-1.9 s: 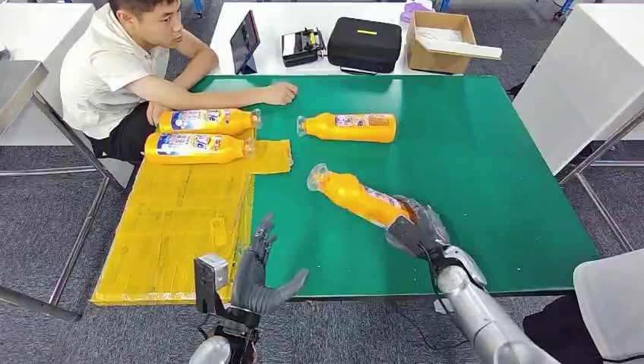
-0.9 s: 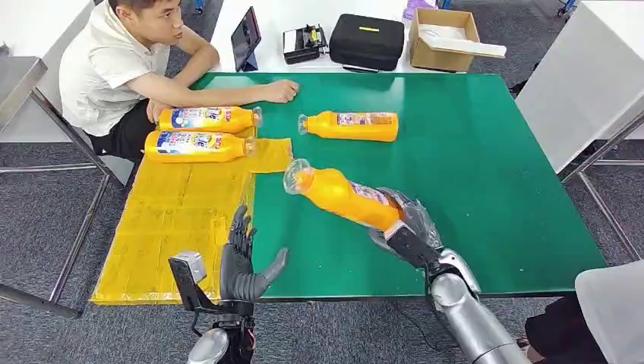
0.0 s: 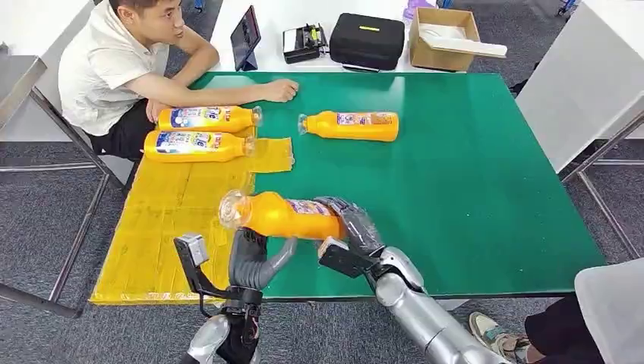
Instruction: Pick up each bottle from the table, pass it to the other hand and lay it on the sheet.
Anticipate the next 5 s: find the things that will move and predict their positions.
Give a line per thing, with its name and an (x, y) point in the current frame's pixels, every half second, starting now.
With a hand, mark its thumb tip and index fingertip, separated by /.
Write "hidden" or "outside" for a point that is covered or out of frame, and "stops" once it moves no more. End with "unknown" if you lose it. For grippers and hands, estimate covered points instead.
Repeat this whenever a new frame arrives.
orange detergent bottle: (285, 217) (262, 224) (254, 224) (244, 220) (234, 216) (211, 223) (208, 225) (218, 225) (229, 210) stops
left robot hand: (293, 237)/(251, 203) (289, 233)/(258, 192) (280, 228)/(245, 185) (272, 223)/(230, 191) (264, 217)/(216, 196) (238, 234)/(221, 198) (232, 241)/(231, 199) (239, 240)/(245, 201) (247, 225)/(255, 192) (247, 225)/(256, 192) (250, 227)/(259, 196)
right robot hand: (320, 244)/(316, 199) (295, 250)/(291, 204) (285, 253)/(285, 208) (286, 266)/(295, 211) (287, 279)/(305, 214) (325, 237)/(364, 182) (341, 220)/(388, 170) (343, 219)/(390, 173) (348, 221)/(395, 179) (350, 222)/(397, 182) (352, 225)/(399, 183)

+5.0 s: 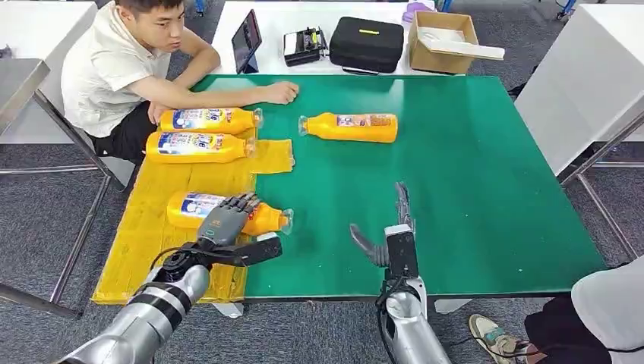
orange detergent bottle: (227, 214) (224, 216) (224, 216) (224, 216) (224, 216) (217, 201) (211, 184) (210, 174) stops
orange detergent bottle: (351, 126) (351, 126) (358, 130) (375, 191) (382, 210) (380, 209) (379, 208) (378, 207) (376, 204) (373, 200) (365, 198)
left robot hand: (250, 227)/(259, 196) (260, 233)/(278, 197) (281, 254)/(290, 195) (291, 273)/(266, 203) (281, 273)/(245, 204) (279, 268)/(242, 199) (281, 265)/(245, 195) (283, 265)/(249, 194) (287, 264)/(255, 193) (292, 262)/(261, 192) (288, 255)/(252, 193)
right robot hand: (352, 225)/(399, 183) (361, 230)/(412, 190) (369, 233)/(418, 192) (400, 240)/(425, 192) (405, 241)/(424, 193) (402, 235)/(421, 186) (400, 231)/(418, 182) (398, 230)/(416, 183) (398, 225)/(413, 184) (398, 220)/(411, 186) (389, 225)/(400, 189)
seated man's right hand: (292, 84)/(299, 90) (291, 82)/(298, 88) (311, 117)/(326, 113) (320, 178)/(342, 175) (309, 199)/(330, 200) (274, 199)/(289, 203) (259, 178)/(268, 190) (263, 150)/(268, 170) (272, 123)/(277, 138) (281, 96)/(287, 105) (286, 84)/(292, 91)
operator's hand: outside outside outside outside outside (638, 61)/(617, 45) (629, 75)/(611, 59) (618, 92)/(604, 76) outside outside outside

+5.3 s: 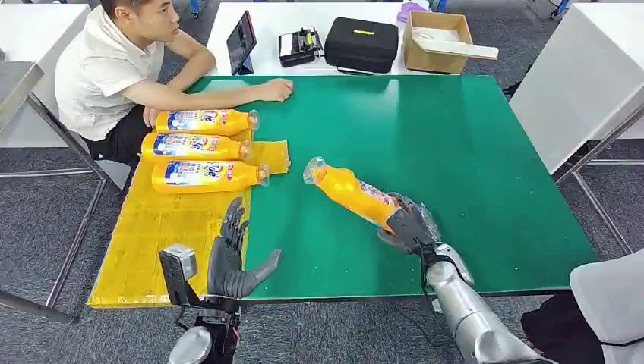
orange detergent bottle: (360, 197) (339, 196) (296, 205) (265, 217) (254, 222) (250, 220) (238, 226) (226, 232) (214, 237) (206, 232) (214, 222)
left robot hand: (280, 250)/(240, 198) (283, 259)/(249, 210) (291, 254)/(254, 207) (291, 242)/(255, 192) (286, 233)/(251, 185) (281, 228)/(245, 191) (263, 239)/(241, 199) (245, 250)/(238, 206) (227, 260)/(234, 214) (222, 249)/(229, 208) (230, 235)/(243, 196)
right robot hand: (379, 232)/(390, 193) (354, 230)/(367, 189) (318, 242)/(326, 196) (294, 253)/(297, 204) (284, 259)/(288, 209) (279, 262)/(285, 212) (302, 250)/(320, 199) (326, 238)/(356, 185) (349, 226)/(391, 172) (352, 225)/(397, 172) (351, 227)/(397, 176)
operator's hand: outside outside outside outside outside outside outside outside (631, 125)/(622, 139) (606, 128)/(595, 143) (607, 133)/(597, 148)

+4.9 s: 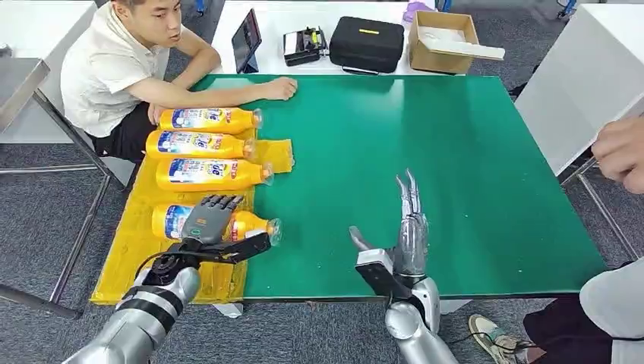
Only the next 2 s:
orange detergent bottle: (213, 224) (216, 214) (222, 225) (228, 234) (228, 231)
left robot hand: (229, 237)/(243, 197) (234, 227)/(243, 193) (245, 235)/(259, 196) (259, 242)/(271, 195) (280, 246)/(273, 183)
right robot hand: (351, 227)/(397, 176) (348, 224)/(393, 174) (348, 229)/(395, 177) (351, 231)/(399, 180) (364, 226)/(413, 180)
seated man's right hand: (290, 79)/(297, 86) (290, 81)/(297, 88) (290, 80)/(296, 87) (288, 76)/(294, 83) (279, 65)/(286, 72)
operator's hand: (605, 135)/(594, 150) (618, 125)/(608, 139) outside outside outside

